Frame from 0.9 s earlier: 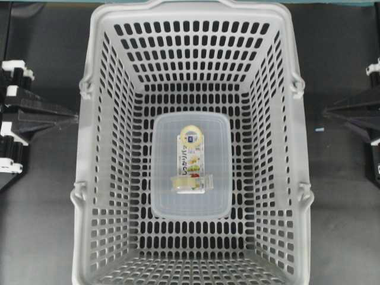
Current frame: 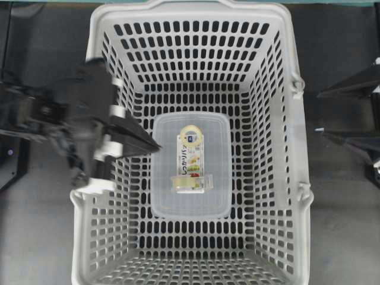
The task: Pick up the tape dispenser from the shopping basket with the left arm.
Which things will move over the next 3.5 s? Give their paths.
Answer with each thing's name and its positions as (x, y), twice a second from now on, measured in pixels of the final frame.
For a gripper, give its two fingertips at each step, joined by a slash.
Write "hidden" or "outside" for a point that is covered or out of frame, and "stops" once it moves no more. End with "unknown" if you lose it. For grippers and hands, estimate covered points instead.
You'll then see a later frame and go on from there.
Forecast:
clear tape dispenser with yellowish tape: (192, 183) (192, 183) (192, 183) (196, 173) (199, 161) (200, 153) (199, 155) (198, 159)
left gripper: (161, 147)/(160, 149) (177, 159)/(175, 177) (186, 170)/(184, 192) (192, 163)/(191, 184) (195, 153)/(194, 172) (194, 144)/(193, 164) (193, 146)/(192, 166) (192, 149)/(191, 169)
right gripper: (317, 96)/(322, 134) (320, 97)/(325, 133) (322, 96)/(327, 132) (324, 96)/(329, 132) stops

